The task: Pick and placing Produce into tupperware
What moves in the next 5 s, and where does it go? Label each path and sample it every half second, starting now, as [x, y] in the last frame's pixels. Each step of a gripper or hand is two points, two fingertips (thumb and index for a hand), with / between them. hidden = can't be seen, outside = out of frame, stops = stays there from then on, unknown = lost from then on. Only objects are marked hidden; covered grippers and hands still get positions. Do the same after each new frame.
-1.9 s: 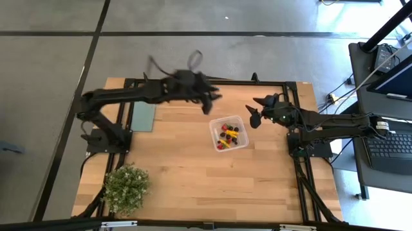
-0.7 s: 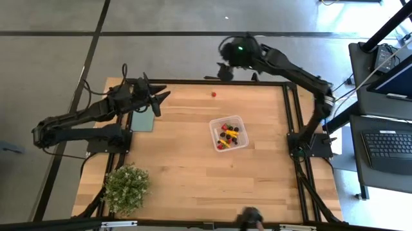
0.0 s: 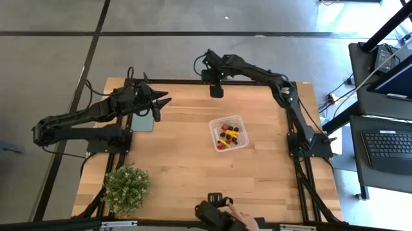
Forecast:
human hand: [229, 214]/[229, 203] [227, 213]/[226, 203] [228, 210]/[228, 201] [229, 212]/[229, 202] [227, 208]/[230, 198] [223, 201]/[224, 194] [222, 203]/[224, 196] [222, 204]/[223, 197] outside outside outside
robot's right gripper: [211, 89]/[211, 79] [210, 97]/[210, 88] [211, 97]/[212, 89] [213, 96]/[215, 90] [217, 94]/[217, 88] [215, 93]/[213, 88] [214, 96]/[212, 91] [215, 95]/[213, 92] [215, 88]/[214, 84] [221, 107]/[221, 103] [223, 131]/[223, 128]

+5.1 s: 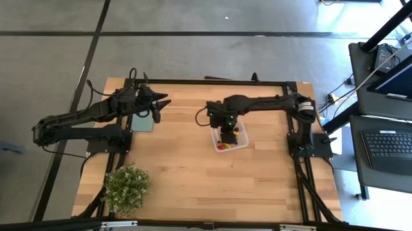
robot's left gripper: [168, 95]/[170, 100] [168, 95]/[170, 100] [160, 91]/[163, 96] [153, 86]/[156, 91] [150, 89]/[153, 95] [145, 94]/[148, 99] [147, 95]/[150, 100] [154, 99]/[156, 104] [157, 102]/[159, 107] stops
robot's right gripper: [224, 133]/[224, 131] [225, 130]/[225, 129] [234, 92]/[234, 91] [252, 81]/[253, 81] [265, 88]/[266, 88] [270, 92]/[271, 92] [272, 94]/[272, 94] [268, 97]/[268, 96] [266, 101]/[266, 100] stops

